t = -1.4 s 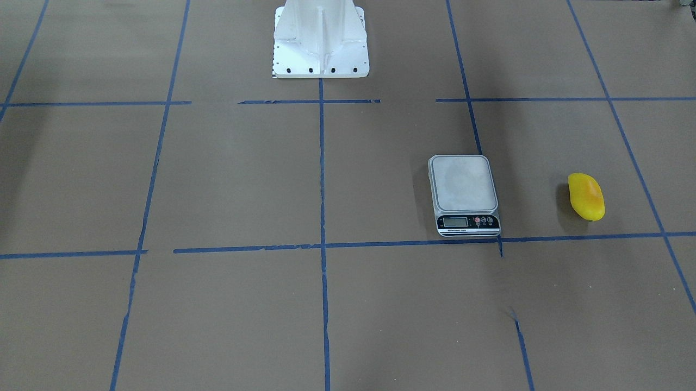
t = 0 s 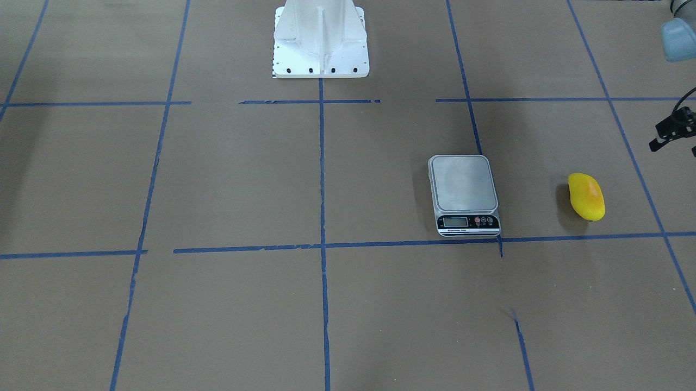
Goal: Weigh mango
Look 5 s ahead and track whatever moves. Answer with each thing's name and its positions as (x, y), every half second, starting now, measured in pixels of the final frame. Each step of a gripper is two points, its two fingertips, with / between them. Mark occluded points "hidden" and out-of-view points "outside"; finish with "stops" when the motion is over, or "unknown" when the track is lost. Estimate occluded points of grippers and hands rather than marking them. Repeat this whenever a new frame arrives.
yellow mango: (586, 197) (586, 197) (586, 197) (583, 194) (569, 185) (556, 176) (508, 168) (483, 168) (476, 174) (468, 179) (468, 179)
robot's left gripper: (693, 153)/(653, 148) (636, 176)/(597, 174) (607, 194)/(569, 192) (613, 194)/(575, 193) (606, 198)/(572, 197) (576, 182)/(549, 181) (492, 167)/(467, 168) (480, 171)/(454, 172) (485, 179)/(459, 180) (492, 178)/(456, 179) (584, 172)/(538, 171)

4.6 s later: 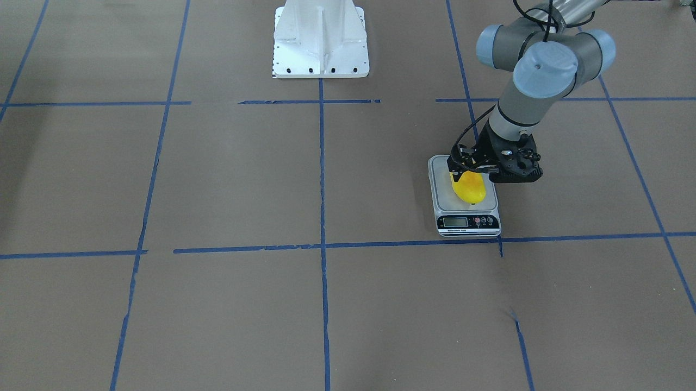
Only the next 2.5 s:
robot's left gripper: (496, 178)/(459, 179) (598, 170)/(551, 169) outside outside outside outside

